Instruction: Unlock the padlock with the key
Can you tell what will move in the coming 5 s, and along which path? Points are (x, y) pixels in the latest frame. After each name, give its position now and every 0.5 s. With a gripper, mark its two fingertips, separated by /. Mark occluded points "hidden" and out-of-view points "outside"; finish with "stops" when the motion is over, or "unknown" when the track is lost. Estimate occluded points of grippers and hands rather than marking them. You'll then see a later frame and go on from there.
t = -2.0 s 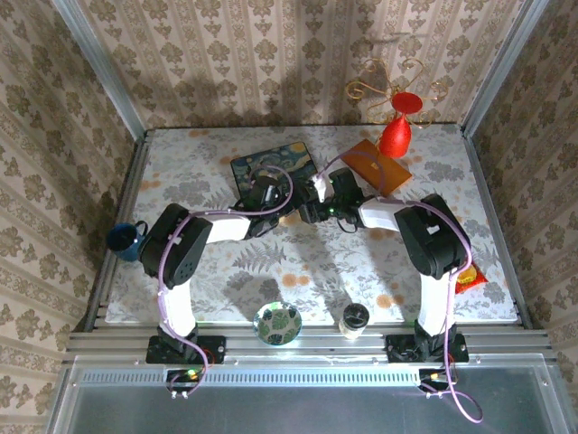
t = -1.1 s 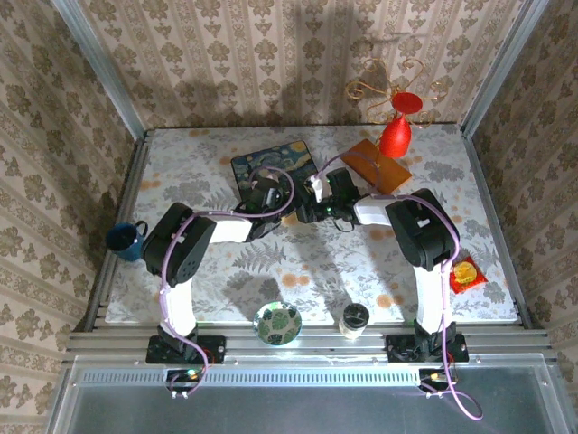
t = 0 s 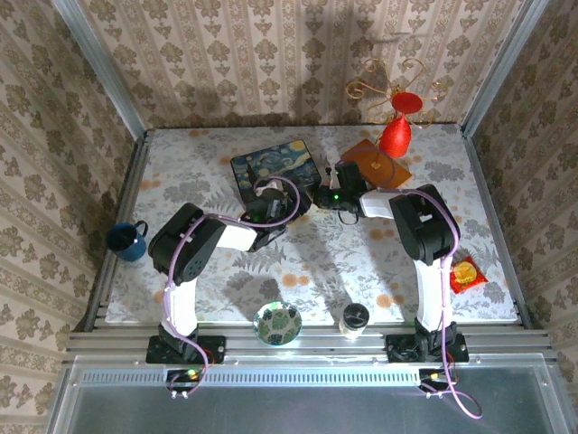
robot's left gripper: (294, 208)/(308, 199) (294, 209)/(306, 200) (294, 207)/(304, 201) (296, 205)/(304, 199) (297, 203)/(303, 198) (296, 204)/(298, 202) (295, 206)/(297, 205) (296, 207)/(297, 205) (293, 210)/(295, 209) stops
robot's right gripper: (314, 198)/(316, 199) (305, 196)/(307, 197) (302, 200)/(304, 201) (303, 201)/(305, 201) (303, 201)/(305, 201) (303, 204)/(304, 205) (305, 211)/(308, 212) (307, 221)/(313, 221) (304, 224)/(314, 219) (303, 229)/(313, 221) (298, 228)/(308, 218)

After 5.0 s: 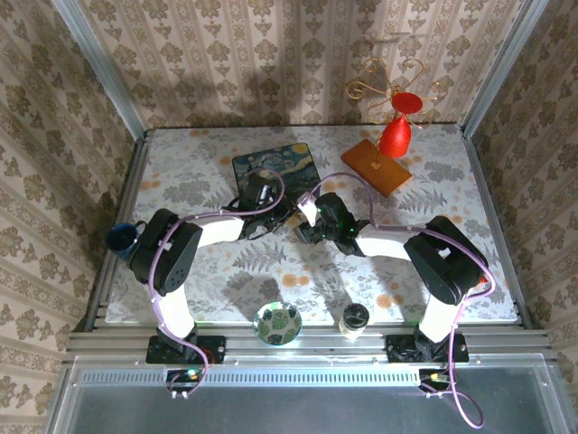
Starry Night tin box: (276, 175) (277, 176) (277, 176) (276, 176) (271, 174) (269, 173) (267, 173) stops
robot's left gripper: (294, 212)/(295, 211) (294, 213)/(295, 211) (294, 213)/(296, 212) (294, 212)/(296, 211) (291, 209)/(292, 208) (296, 211)/(299, 206) (292, 227)/(304, 210) (282, 214)/(294, 199) (283, 207)/(292, 197) (279, 205)/(285, 199) (281, 203)/(283, 201)
robot's right gripper: (297, 227)/(308, 217) (297, 227)/(307, 218) (301, 223)/(303, 222) (303, 221)/(303, 221) (300, 218)/(300, 218) (302, 212)/(302, 212) (301, 208)/(301, 208) (297, 209)/(297, 210) (294, 209)/(294, 210) (292, 209)/(292, 209) (288, 209)/(288, 209)

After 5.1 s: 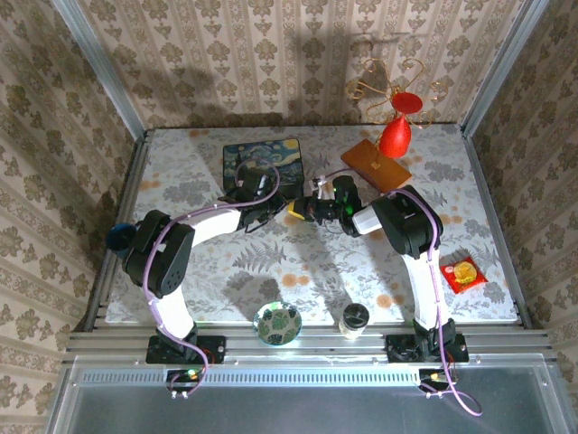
Starry Night tin box: (264, 171) (264, 171) (263, 171) (261, 169) (260, 167) (259, 165) (260, 163) (262, 160) (266, 156) (270, 154) (272, 154)
small brass padlock: hidden (279, 201) (271, 198) (273, 197) (275, 196) (273, 198) (271, 198) (271, 194) (276, 189) (282, 184) (285, 183)
robot's left gripper: (280, 204)/(282, 202) (249, 203)/(271, 185) (208, 185)/(234, 171) (218, 184)/(243, 171) (223, 185)/(248, 172) (224, 185)/(248, 172) (224, 183)/(248, 170) (227, 184)/(252, 171) (228, 184)/(253, 172) (225, 182)/(250, 170) (220, 144)/(247, 139)
robot's right gripper: (289, 208)/(289, 209) (289, 209)/(295, 210) (274, 207)/(290, 202) (273, 204)/(291, 198) (267, 195)/(283, 191) (273, 194)/(276, 193) (272, 192)/(272, 192) (271, 186)/(271, 186) (279, 185)/(279, 185) (285, 182)/(285, 182) (287, 181)/(287, 181)

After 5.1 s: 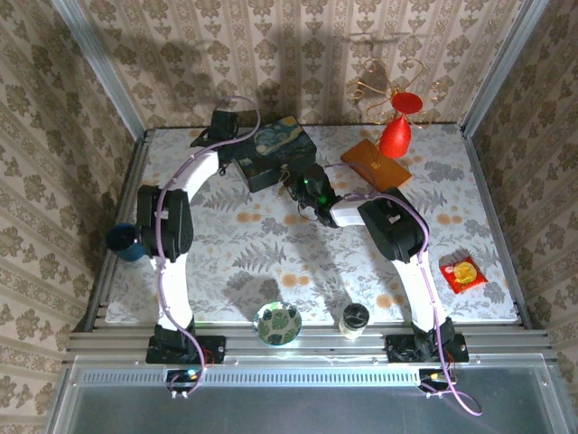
Starry Night tin box: (273, 154) (274, 153) (273, 151) (268, 152) (263, 153) (257, 154) (257, 154) (257, 154) (253, 156) (251, 157) (249, 158)
small brass padlock: (285, 183) (286, 181) (286, 178) (283, 178) (280, 178) (276, 177) (276, 177) (275, 178) (271, 181) hidden hidden
robot's left gripper: (222, 151)/(248, 147) (224, 160)/(248, 158) (225, 160)/(248, 158) (225, 163)/(246, 161) (222, 168)/(242, 166) (221, 168)/(242, 166) (221, 168)/(242, 166) (221, 168)/(242, 166) (211, 171)/(232, 168) (200, 163)/(228, 159) (205, 155)/(234, 153)
robot's right gripper: (287, 181)/(288, 181) (290, 178)/(290, 178) (292, 173)/(292, 174) (295, 167)/(295, 167) (299, 149)/(299, 150) (297, 167)/(300, 171) (284, 168)/(290, 174) (279, 169)/(285, 174) (272, 175)/(276, 179) (265, 183)/(269, 185) (259, 189)/(270, 193)

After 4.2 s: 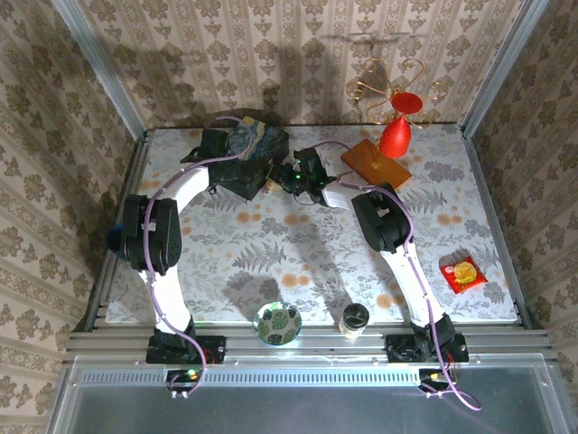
Starry Night tin box: (252, 156) (250, 157) (248, 158) (247, 158) (247, 158) (247, 157) (249, 158) (251, 159) (254, 160) (265, 167) (275, 173)
robot's left gripper: (211, 171)/(232, 168) (199, 148)/(229, 143) (204, 155)/(234, 153) (204, 155)/(233, 153) (204, 155)/(233, 153) (204, 155)/(233, 154) (204, 149)/(233, 148) (217, 126)/(244, 127) (241, 139)/(263, 144) (265, 147)/(283, 157) (265, 147)/(284, 158)
robot's right gripper: (269, 176)/(274, 180) (263, 184)/(270, 188) (258, 192)/(272, 194) (256, 191)/(274, 193) (264, 190)/(279, 192) (264, 186)/(287, 187) (286, 191)/(299, 192) (282, 188)/(299, 186) (287, 194)/(305, 192) (296, 206)/(317, 205) (287, 206)/(306, 204)

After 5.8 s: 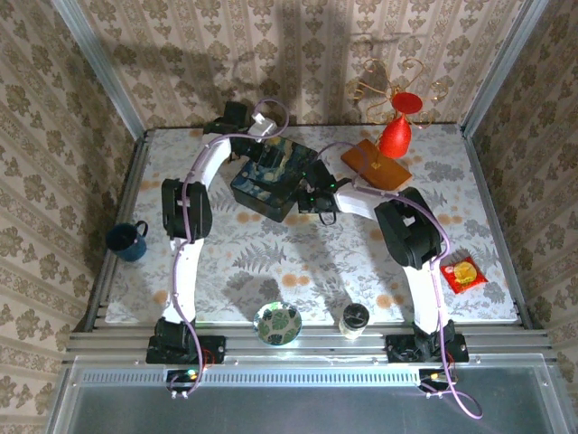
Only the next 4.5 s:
small brass padlock: hidden (308, 203) (307, 204) (308, 205) (311, 203) (317, 185) (334, 206) (338, 220) stops
robot's left gripper: (261, 149)/(281, 160) (252, 152)/(275, 163) (277, 163)/(302, 183) (271, 178)/(291, 190) (270, 179)/(289, 190) (267, 179)/(287, 189) (262, 177)/(287, 189) (241, 177)/(273, 187) (184, 209)/(219, 209) (167, 211)/(202, 208)
robot's right gripper: (305, 204)/(307, 204) (307, 202)/(309, 202) (303, 205)/(306, 205) (307, 202)/(309, 202) (310, 199)/(313, 200) (317, 181)/(318, 182) (333, 203)/(335, 204) (333, 221)/(347, 224) (363, 211)/(387, 213) (394, 212)/(421, 214)

